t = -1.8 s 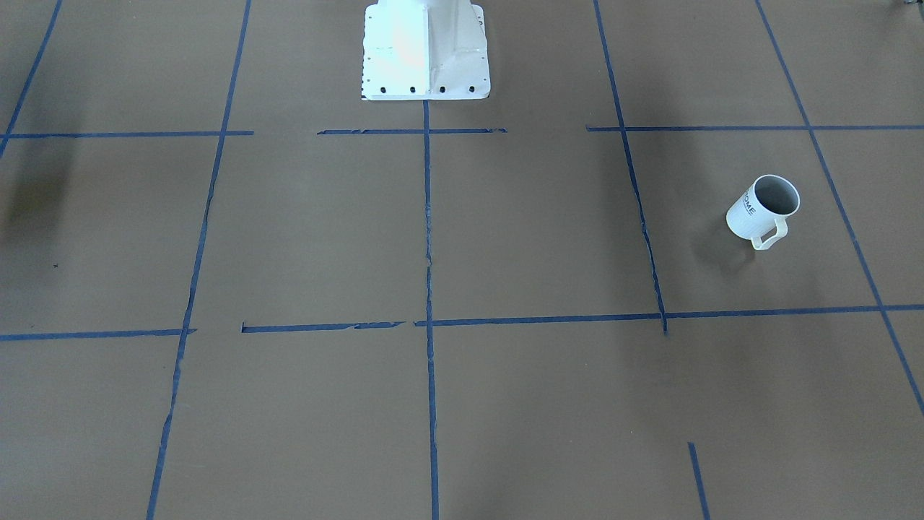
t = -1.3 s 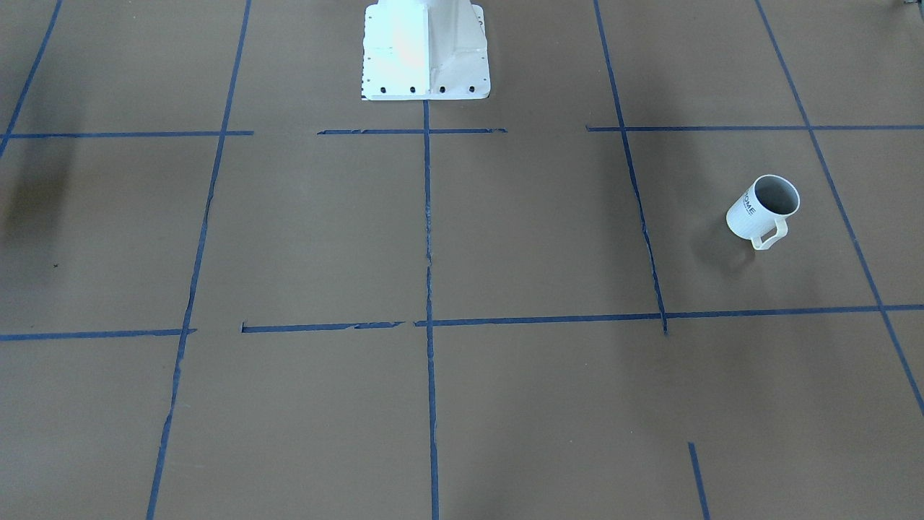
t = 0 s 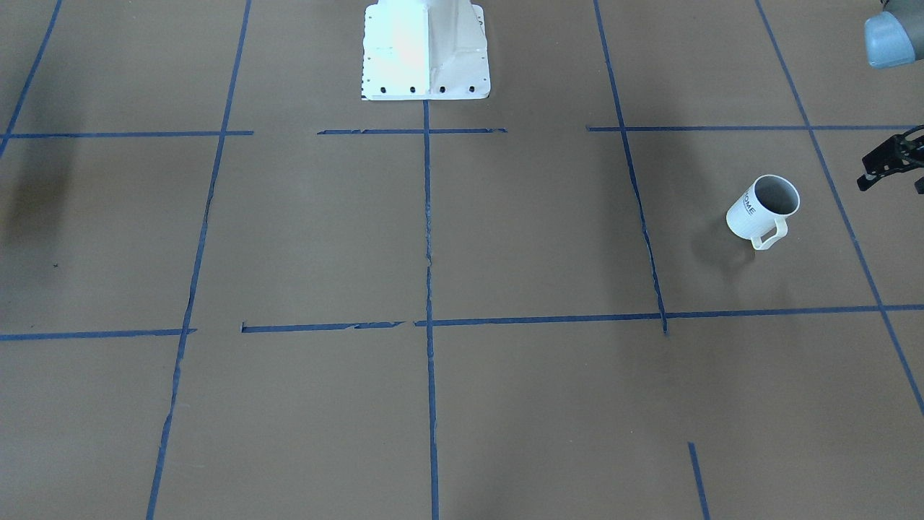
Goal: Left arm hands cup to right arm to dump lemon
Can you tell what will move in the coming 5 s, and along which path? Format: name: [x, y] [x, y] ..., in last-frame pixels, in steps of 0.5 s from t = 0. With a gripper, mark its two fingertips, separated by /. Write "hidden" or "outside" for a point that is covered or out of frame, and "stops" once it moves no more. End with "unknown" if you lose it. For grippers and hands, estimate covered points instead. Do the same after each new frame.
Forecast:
white mug: [762, 211] [762, 211] [762, 211] [764, 210] [773, 210] [764, 222] [682, 240] [603, 251] [533, 245] [487, 245] [460, 235]
yellow-green lemon: hidden hidden hidden hidden hidden hidden hidden [600, 254] [529, 249] [483, 248] [456, 238]
robot's left gripper: [917, 189]/[864, 186] [849, 197]/[801, 197] [814, 196]/[769, 195] [795, 197]/[775, 197] [801, 199]/[799, 199] [808, 208]/[807, 208] [750, 231]/[749, 232] [611, 219]/[610, 220] [544, 212]/[543, 214] [501, 215]/[501, 217] [463, 200]/[461, 201]
robot's right gripper: outside outside outside outside outside outside outside [115, 271]/[56, 320] [278, 249]/[230, 295] [397, 206]/[354, 246] [422, 191]/[381, 232]

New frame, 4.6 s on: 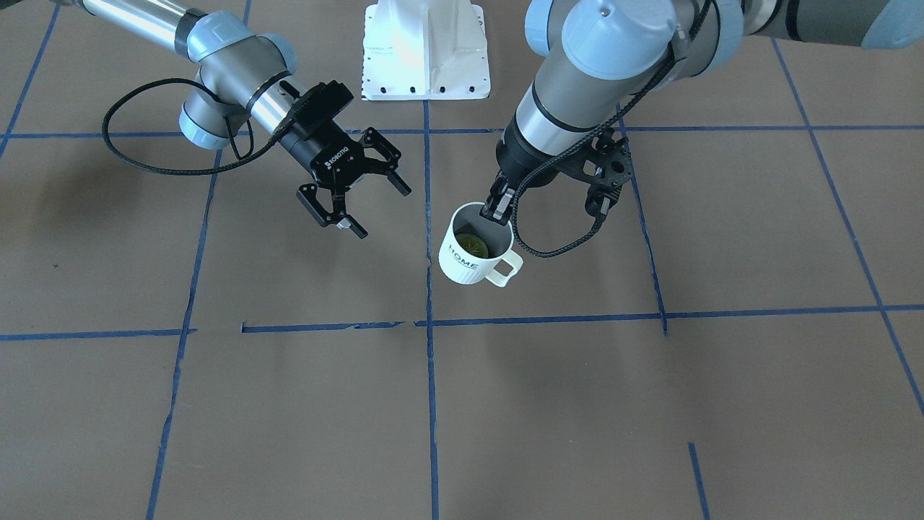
white mug: [476, 246] [454, 231] [432, 217] [416, 204] [409, 192] [384, 206] [355, 227] [326, 248] [198, 263] hidden hidden
yellow-green lemon: [472, 248] [451, 235] [430, 221] [415, 208] [406, 196] [383, 210] [355, 231] [328, 253] [207, 266] hidden hidden
robot's left gripper: [489, 213]/[488, 215] [458, 196]/[457, 198] [444, 185]/[443, 187] [431, 175]/[429, 177] [423, 162]/[422, 163] [429, 153]/[415, 167] [525, 154]/[490, 186] [610, 195]/[565, 207] [681, 228]/[630, 225] [702, 232]/[650, 226] [704, 233]/[651, 227]
robot's right gripper: [408, 199]/[366, 240] [424, 191]/[382, 231] [425, 190]/[384, 231] [425, 190]/[384, 231] [427, 189]/[387, 229] [430, 186]/[395, 223] [423, 194]/[388, 230] [372, 244]/[327, 276] [225, 287]/[164, 311] [82, 228]/[21, 248] outside

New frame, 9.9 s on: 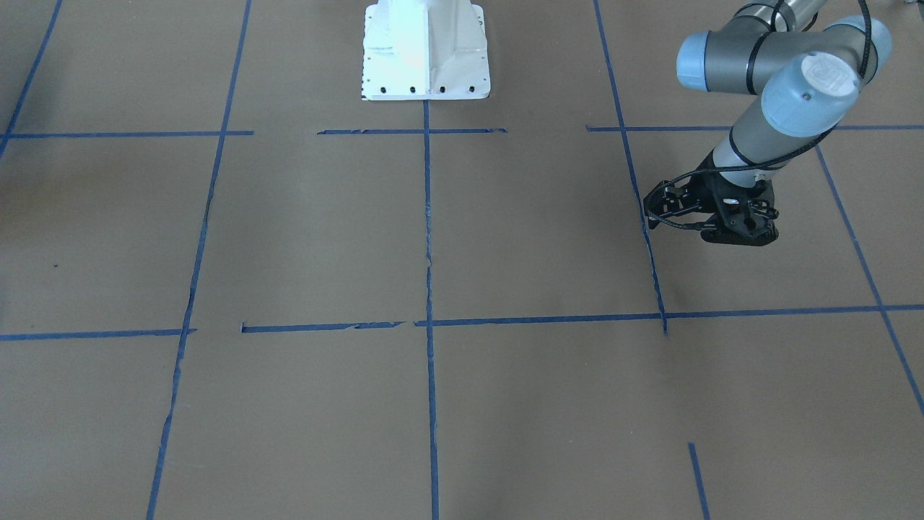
white mug: hidden hidden hidden hidden hidden [78, 300] [206, 298] [325, 280] [386, 251] [431, 230] [436, 225]
robot's left gripper: [705, 230]/[652, 225] [705, 229]/[652, 225] [702, 230]/[649, 225] [695, 232]/[642, 226] [684, 234]/[631, 227] [665, 235]/[610, 229] [641, 224]/[585, 224] [598, 208]/[544, 215] [554, 208]/[500, 221] [532, 209]/[477, 222] [513, 203]/[462, 213]
robot's right gripper: outside outside outside outside outside [78, 281]/[23, 314] [266, 319]/[210, 343] [373, 287]/[322, 304] [430, 258]/[383, 273] [453, 241]/[407, 257] [459, 236]/[413, 253]

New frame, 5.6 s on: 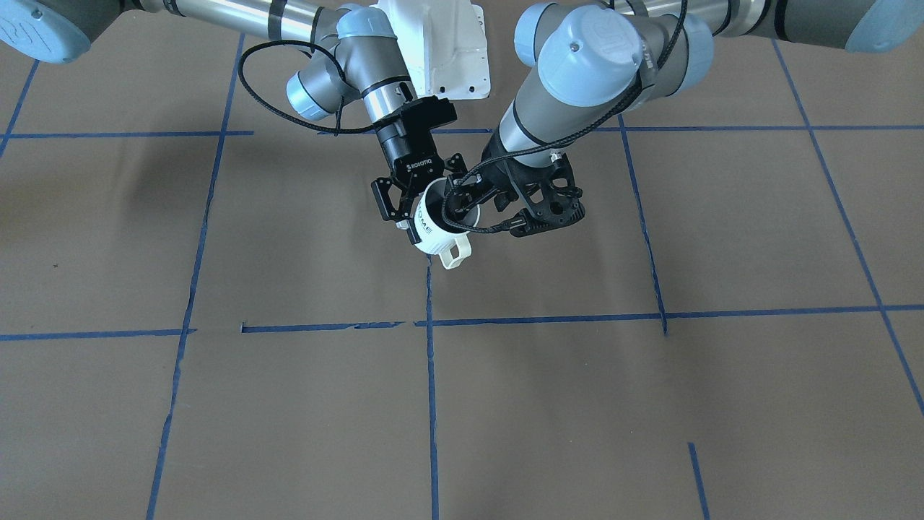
white mug: [443, 220] [444, 220] [446, 221] [450, 225] [487, 261] [543, 284] [655, 258] [740, 239] [754, 235] [768, 231] [770, 231]
robot's left gripper: [497, 207]/[458, 214] [486, 208]/[459, 213] [473, 211]/[470, 211] [476, 216]/[474, 216] [492, 242]/[489, 243] [568, 286]/[565, 287] [705, 278]/[702, 278] [781, 222]/[778, 222] [803, 219]/[799, 219] [813, 231]/[795, 229] [875, 222]/[824, 213]
robot's right gripper: [465, 232]/[420, 249] [467, 230]/[422, 248] [468, 230]/[422, 247] [471, 224]/[420, 244] [472, 221]/[421, 241] [470, 217]/[419, 238] [446, 248]/[392, 269] [324, 310]/[259, 331] [142, 327]/[63, 351] [27, 287]/outside outside

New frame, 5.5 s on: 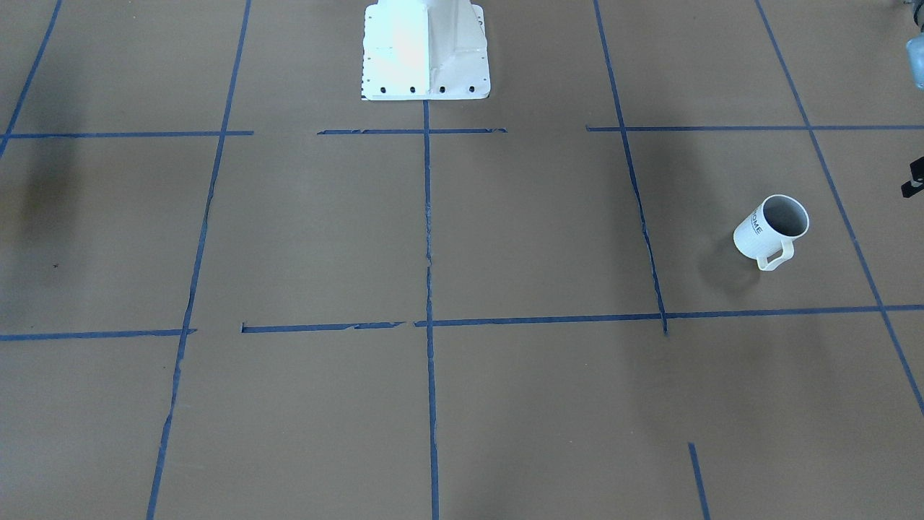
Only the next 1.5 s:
robot's left gripper: outside/[904, 193] outside outside outside

